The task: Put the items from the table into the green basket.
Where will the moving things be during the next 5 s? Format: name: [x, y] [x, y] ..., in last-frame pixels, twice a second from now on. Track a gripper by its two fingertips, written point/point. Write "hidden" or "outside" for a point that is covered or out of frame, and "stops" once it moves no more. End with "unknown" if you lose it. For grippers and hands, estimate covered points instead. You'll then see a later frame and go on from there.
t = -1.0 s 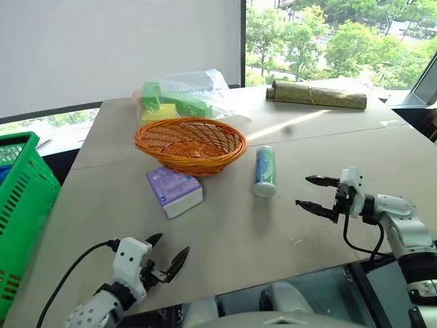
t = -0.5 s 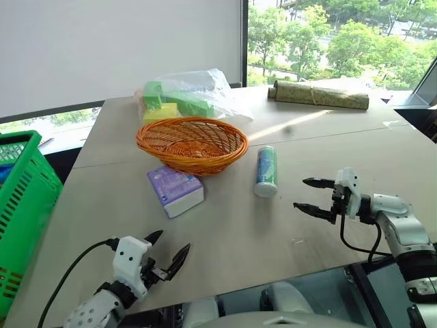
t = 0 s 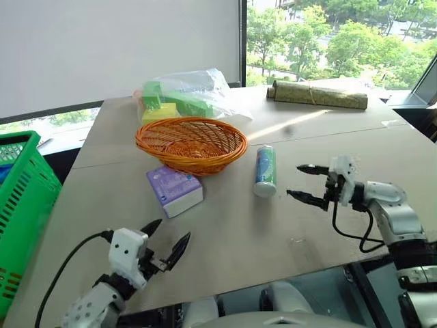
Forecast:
orange wicker basket: [191, 146] [197, 143] [212, 135] [268, 107] [358, 104] [361, 114] [364, 123] [365, 126] [368, 128] [369, 130] [359, 127]
purple tissue pack: [175, 191] [180, 188] [190, 183] [190, 182] [176, 188] [179, 185] [181, 181] [113, 143] [12, 90] hidden hidden
blue and green can: [265, 172] [270, 172] [280, 172] [281, 172] [267, 171] [269, 171] [271, 171] [272, 172] [274, 172] [276, 172] [272, 171]
left gripper: [162, 219]/[190, 232] [155, 180]/[187, 194] [139, 185]/[175, 196] [160, 167]/[194, 183] [204, 149]/[233, 173] [184, 162]/[216, 182] [164, 174]/[199, 192] [93, 149]/[126, 161] [0, 106]/[31, 113] outside outside
right gripper: [296, 167]/[287, 191] [233, 136]/[227, 167] [230, 143]/[226, 163] [266, 131]/[263, 140] [336, 121]/[333, 134] [310, 132]/[306, 152] [284, 143]/[279, 170] [262, 133]/[259, 165] [247, 110]/[248, 142] [258, 114]/[255, 144] [283, 134]/[274, 162]

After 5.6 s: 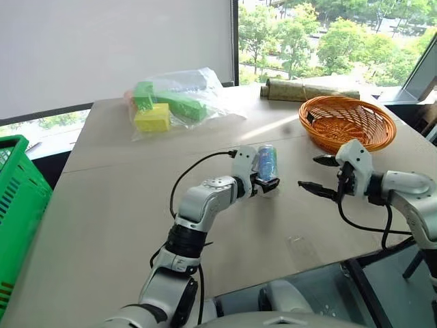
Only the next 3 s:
orange wicker basket: [347, 124] [331, 122] [324, 120] [327, 120] [349, 126] [371, 133] [382, 136]
blue and green can: [267, 170] [270, 167] [253, 157] [207, 128] hidden hidden hidden
left gripper: [253, 171]/[279, 180] [259, 176]/[281, 185] [244, 168]/[261, 175] [186, 141]/[205, 147] [120, 140]/[147, 141] [55, 139]/[89, 136] [76, 148]/[126, 152]
right gripper: [313, 159]/[298, 183] [319, 161]/[303, 184] [311, 159]/[296, 182] [286, 141]/[275, 167] [271, 132]/[262, 161] [255, 124]/[248, 155] [257, 120]/[247, 146]

